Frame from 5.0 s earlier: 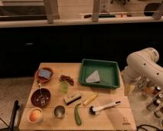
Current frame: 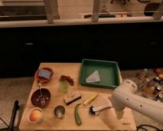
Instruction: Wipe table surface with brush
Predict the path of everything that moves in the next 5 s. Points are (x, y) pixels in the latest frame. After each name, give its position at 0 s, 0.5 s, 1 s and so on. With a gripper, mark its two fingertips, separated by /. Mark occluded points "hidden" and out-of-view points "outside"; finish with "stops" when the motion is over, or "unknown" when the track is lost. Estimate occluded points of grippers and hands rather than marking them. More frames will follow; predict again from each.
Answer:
robot's right gripper: (119, 118)/(109, 99) (118, 118)/(108, 100) (117, 118)/(107, 100) (116, 118)/(106, 100) (115, 118)/(105, 101) (115, 119)/(105, 101) (115, 119)/(105, 102) (114, 120)/(104, 103) (114, 121)/(104, 103) (114, 122)/(104, 104) (115, 122)/(105, 105)

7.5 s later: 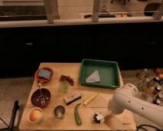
white dish brush with black bristles: (108, 114) (108, 114) (108, 113) (108, 110) (108, 108) (107, 106) (109, 112) (108, 112) (107, 110) (106, 107) (106, 112)
robot's right gripper: (111, 113)/(110, 112) (111, 113)/(110, 112) (111, 113)/(110, 112) (115, 112)/(114, 110) (116, 106)/(116, 105) (109, 106)/(109, 105) (108, 114)/(107, 113) (118, 114)/(118, 113) (118, 104)/(118, 103) (110, 102)/(109, 102) (108, 112)/(107, 111)

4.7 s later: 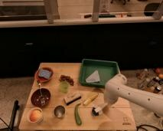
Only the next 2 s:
white dish brush with black bristles: (105, 106) (109, 115) (117, 113) (116, 104) (109, 103)
robot's right gripper: (107, 105)/(106, 104) (111, 115)/(111, 114) (121, 113)/(120, 112) (118, 103)/(117, 102) (109, 104)/(108, 103)

